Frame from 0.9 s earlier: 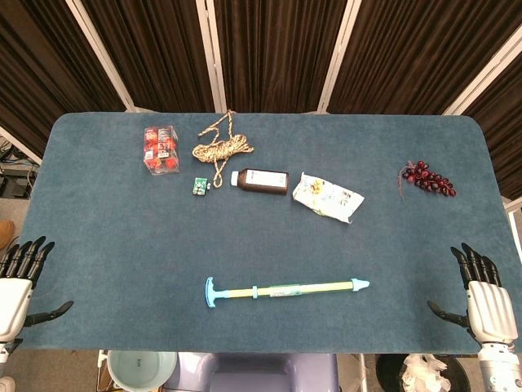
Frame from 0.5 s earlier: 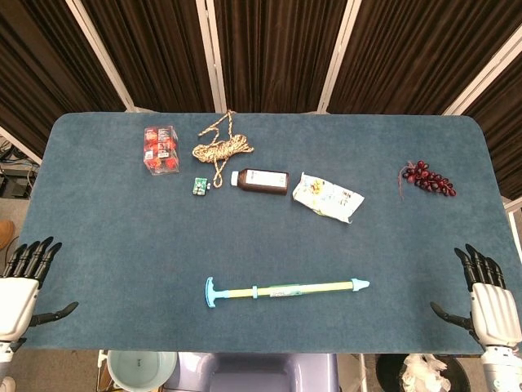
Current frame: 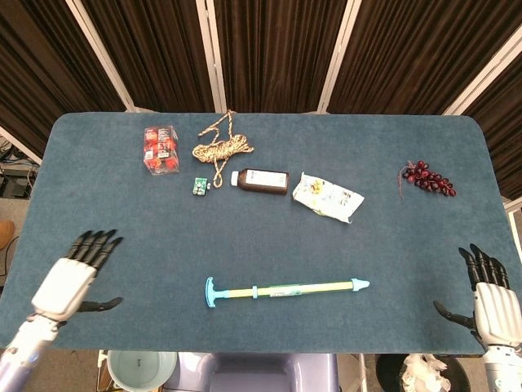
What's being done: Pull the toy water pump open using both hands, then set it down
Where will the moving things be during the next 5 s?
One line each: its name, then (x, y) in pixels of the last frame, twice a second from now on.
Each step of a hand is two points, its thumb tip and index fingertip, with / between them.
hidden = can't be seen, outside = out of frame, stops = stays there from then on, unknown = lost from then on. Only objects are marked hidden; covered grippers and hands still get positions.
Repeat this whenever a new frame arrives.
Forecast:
yellow pump plunger with blue handle: (279, 291) (279, 291) (279, 291) (279, 291) (279, 291) (279, 291) (272, 272) (278, 267) (284, 264) (285, 261) (288, 261)
clear pump barrel with blue nozzle: (311, 288) (311, 288) (311, 288) (311, 288) (311, 288) (311, 288) (300, 262) (307, 257) (315, 255) (316, 252) (319, 252)
left robot hand: (122, 299)/(122, 238) (190, 305)/(203, 255) (223, 304)/(236, 261) (231, 304)/(240, 267) (235, 303)/(241, 272) (235, 305)/(239, 276) (234, 295)/(238, 272) (240, 289)/(245, 268) (246, 284)/(252, 263) (246, 281)/(252, 260) (248, 281)/(254, 259)
right robot hand: (434, 301)/(459, 248) (439, 300)/(465, 247) (439, 299)/(466, 247) (439, 299)/(466, 247) (438, 299)/(465, 247) (438, 299)/(465, 246) (436, 300)/(462, 247) (421, 301)/(439, 254) (391, 292)/(402, 254) (359, 273)/(370, 240) (346, 263)/(357, 236)

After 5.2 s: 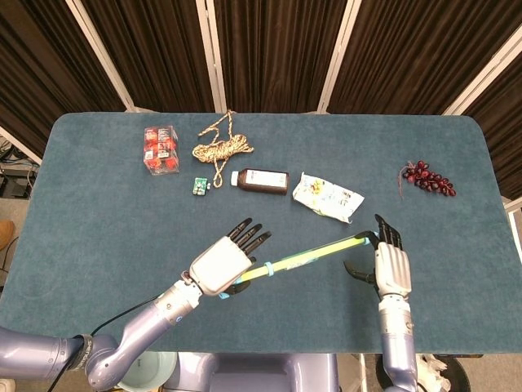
yellow pump plunger with blue handle: (290, 261) (295, 262) (297, 261) (296, 261) (296, 260) (295, 260) (289, 263) (283, 265) (265, 265) (261, 263) (266, 262)
clear pump barrel with blue nozzle: (321, 252) (326, 253) (328, 252) (328, 252) (330, 251) (346, 247) (372, 243) (387, 240) (396, 238) (396, 242) (392, 246)
left robot hand: (250, 282)/(255, 260) (253, 282)/(259, 260) (254, 281)/(260, 259) (254, 281)/(259, 259) (253, 281)/(259, 259) (249, 281)/(254, 259) (240, 284)/(244, 262) (229, 286)/(232, 264) (214, 283)/(218, 261) (201, 283)/(210, 254) (172, 292)/(187, 237)
right robot hand: (344, 261)/(355, 237) (343, 256)/(354, 234) (345, 256)/(356, 234) (356, 251)/(363, 231) (359, 250)/(367, 230) (376, 245)/(384, 226) (401, 242)/(410, 223) (417, 240)/(427, 220) (424, 240)/(435, 221) (426, 245)/(438, 223) (423, 265)/(445, 221)

